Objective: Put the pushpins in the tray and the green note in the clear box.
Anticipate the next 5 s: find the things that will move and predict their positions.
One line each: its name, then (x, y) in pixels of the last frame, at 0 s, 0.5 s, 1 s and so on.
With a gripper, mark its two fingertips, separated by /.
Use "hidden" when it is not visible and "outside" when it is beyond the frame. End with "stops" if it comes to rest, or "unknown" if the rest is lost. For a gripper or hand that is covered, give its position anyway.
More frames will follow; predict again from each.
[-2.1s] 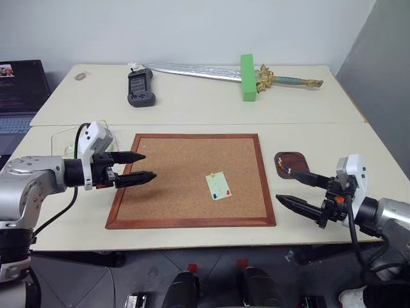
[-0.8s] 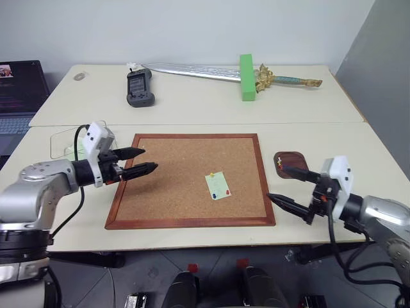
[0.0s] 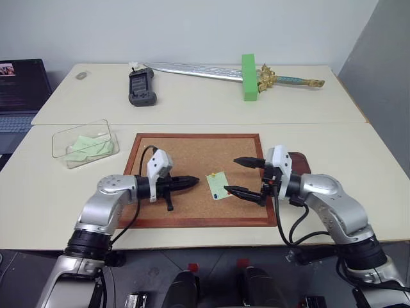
left gripper: (199, 179)/(199, 181) (201, 184)/(201, 186) (187, 182)/(187, 184) (184, 182)/(184, 184) (186, 182)/(186, 184) (186, 182)/(186, 184) (187, 182)/(187, 184) (187, 182)/(187, 184) (189, 182)/(189, 184) stops
right gripper: (233, 160)/(224, 187) (218, 162)/(208, 185) (214, 162)/(204, 185) (209, 160)/(199, 183) (204, 169)/(199, 181) (203, 172)/(202, 174) (203, 171)/(203, 173) (204, 165)/(203, 167) (234, 153)/(233, 156) (291, 147)/(289, 149) (294, 153)/(293, 155)

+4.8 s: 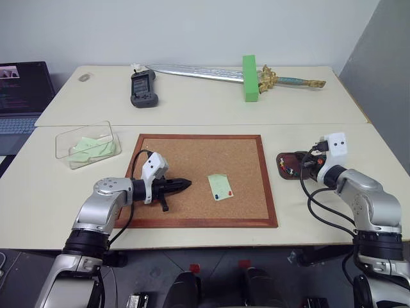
right gripper: (295, 152)/(294, 154) (292, 153)/(290, 155) (299, 150)/(294, 152) (297, 153)/(291, 157) (262, 176)/(260, 185) (233, 187)/(230, 196) (228, 188)/(225, 196) (225, 189)/(223, 196) (225, 190)/(224, 194) (226, 183)/(225, 185) (273, 154)/(272, 156)

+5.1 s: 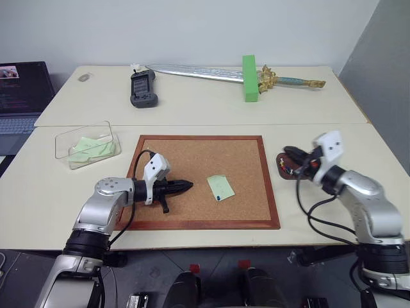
yellow pushpin: hidden (295, 158) (295, 158) (286, 163) (287, 165) (288, 165) hidden (286, 165) stops
blue pushpin: (218, 198) (218, 198) (218, 198) (218, 198) (219, 198) (220, 198) (219, 198) (218, 198) (218, 199) (219, 196) (222, 182)
green paper note: (221, 187) (221, 187) (221, 187) (221, 187) (222, 187) (222, 187) (222, 187) (221, 188) (221, 188) (222, 186) (224, 175)
right gripper: (284, 147)/(283, 150) (306, 153)/(304, 155) (297, 157)/(295, 158) (294, 159)/(290, 162) (300, 154)/(289, 159) (283, 158)/(271, 168) (234, 180)/(227, 196) (214, 189)/(210, 206) (213, 193)/(211, 201) (214, 192)/(213, 195) (218, 178)/(217, 181)

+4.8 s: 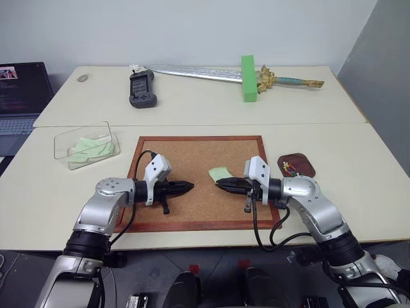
blue pushpin: (221, 185) (224, 176) (226, 168) (223, 167) (220, 167) (220, 166) (220, 165) hidden hidden hidden hidden
green paper note: (223, 178) (226, 170) (229, 162) (227, 158) (224, 156) (225, 153) (223, 153) (222, 158) (222, 161) (227, 159) (243, 165)
left gripper: (194, 184)/(194, 186) (200, 166)/(199, 168) (209, 155)/(207, 162) (220, 150)/(214, 166) (224, 146)/(219, 162) (225, 148)/(223, 156) (225, 154)/(224, 156) (224, 157)/(223, 159) (224, 157)/(223, 159) (229, 155)/(228, 157) (245, 161)/(244, 163)
right gripper: (216, 182)/(215, 185) (220, 173)/(219, 176) (223, 165)/(222, 168) (218, 164)/(218, 167) (215, 164)/(215, 168) (215, 163)/(215, 167) (215, 162)/(215, 166) (213, 159)/(213, 163) (215, 157)/(215, 160) (262, 149)/(262, 152) (294, 151)/(292, 153)

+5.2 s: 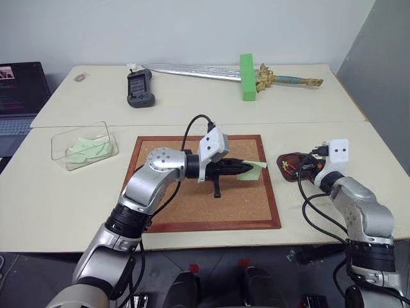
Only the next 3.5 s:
green paper note: (250, 170) (247, 174) (245, 176) (198, 133) (92, 128) (78, 125) (90, 145) (85, 148)
left gripper: (254, 166)/(253, 168) (250, 170)/(249, 172) (247, 172)/(247, 174) (200, 128)/(199, 130) (90, 122)/(92, 123) (74, 119)/(76, 120) (63, 124)/(83, 122) (109, 133)/(140, 135)
right gripper: (295, 155)/(293, 157) (298, 153)/(294, 156) (305, 149)/(297, 150) (268, 151)/(263, 160) (240, 141)/(230, 164) (234, 138)/(224, 161) (236, 141)/(225, 163) (272, 144)/(254, 158)

